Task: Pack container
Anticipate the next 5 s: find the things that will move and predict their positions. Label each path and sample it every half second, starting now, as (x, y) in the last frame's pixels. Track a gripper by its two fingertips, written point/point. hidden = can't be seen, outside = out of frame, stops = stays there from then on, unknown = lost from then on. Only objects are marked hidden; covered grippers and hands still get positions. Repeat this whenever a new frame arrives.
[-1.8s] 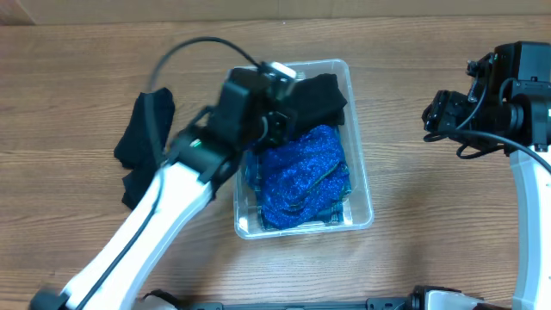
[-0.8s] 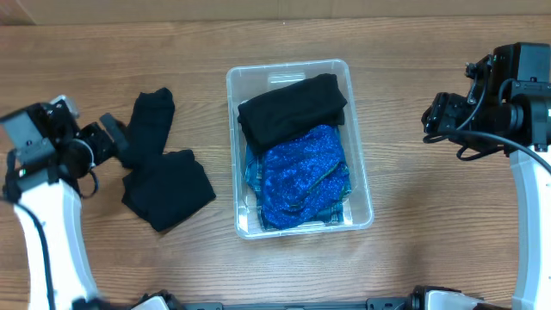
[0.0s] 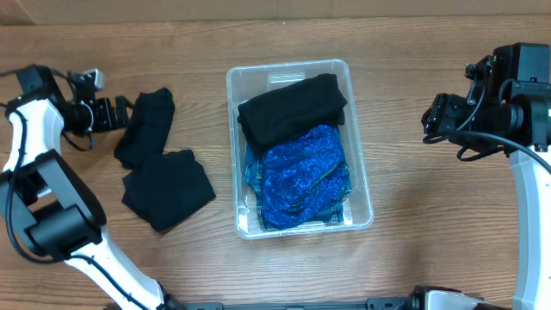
narrow rolled black cloth: (146, 128) (146, 128) (153, 132) (154, 125) (187, 62) (233, 96) (279, 130) (297, 144) stops
robot's left gripper: (109, 119)/(139, 111) (123, 133)/(148, 124) (149, 143)/(156, 139) (152, 131)/(154, 129) (183, 70)/(186, 71) (293, 135)/(294, 139) (290, 146)/(291, 150) (266, 90)/(291, 121) (292, 106)/(294, 107) (297, 137)/(314, 155) (258, 89)/(295, 122)

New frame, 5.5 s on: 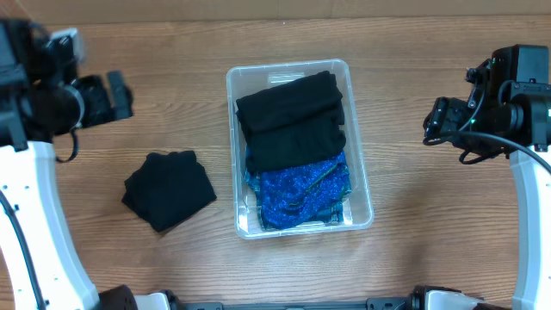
square folded black cloth: (170, 190) (170, 190) (170, 190) (175, 189) (188, 179) (193, 130) (246, 133) (288, 157) (300, 171) (299, 175) (298, 168)
robot's left gripper: (81, 110)/(132, 96) (95, 181)/(127, 155) (122, 200)/(147, 174) (144, 194)/(168, 173) (175, 184)/(178, 181) (166, 118)/(168, 116) (241, 120)/(243, 121) (295, 148)/(298, 150) (301, 162)/(304, 162) (290, 176)/(297, 175) (276, 128)/(310, 134)
robot's right gripper: (426, 124)/(460, 135) (427, 127)/(461, 138) (427, 126)/(462, 137) (427, 126)/(462, 137) (427, 126)/(461, 137) (427, 127)/(461, 137) (453, 132)/(485, 148) (466, 134)/(496, 154) stops

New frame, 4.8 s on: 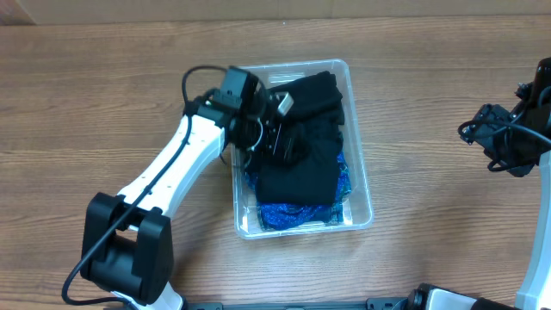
square folded black cloth: (299, 167) (298, 168) (297, 169) (289, 169) stops
robot's left gripper: (281, 150)/(308, 152) (250, 104)/(291, 110) (116, 105)/(165, 88) (100, 113)/(148, 92) (101, 115)/(148, 95) (101, 115)/(149, 95) (101, 115)/(149, 95) (101, 115)/(149, 95) (104, 102)/(153, 85) (139, 86)/(186, 91) (136, 125)/(183, 129)
robot's right gripper: (466, 134)/(495, 154) (417, 128)/(437, 133) (315, 142)/(330, 136) (280, 170)/(292, 166) (299, 147)/(316, 143) (412, 119)/(439, 126) (364, 177)/(385, 181) (355, 172)/(375, 174) (403, 76)/(452, 85) (427, 80)/(472, 94) (439, 125)/(486, 140)

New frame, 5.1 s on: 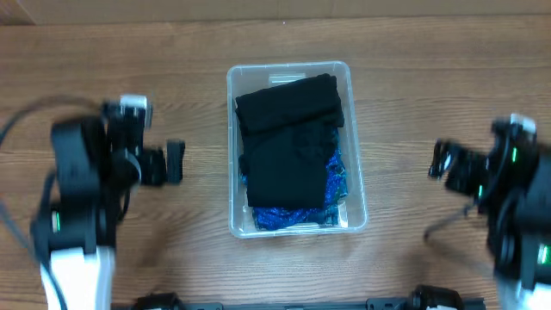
robot's left gripper: (133, 138)/(183, 143) (139, 182)/(188, 187) (140, 184)/(189, 189) (140, 184)/(189, 189) (140, 184)/(189, 189) (140, 184)/(189, 189) (140, 184)/(189, 189) (156, 186)/(205, 198) (150, 176)/(198, 183) (152, 181)/(199, 187) (152, 181)/(199, 187)
robot's right gripper: (438, 144)/(486, 159) (439, 176)/(486, 193) (439, 173)/(486, 188) (407, 173)/(454, 169) (394, 176)/(438, 171) stops

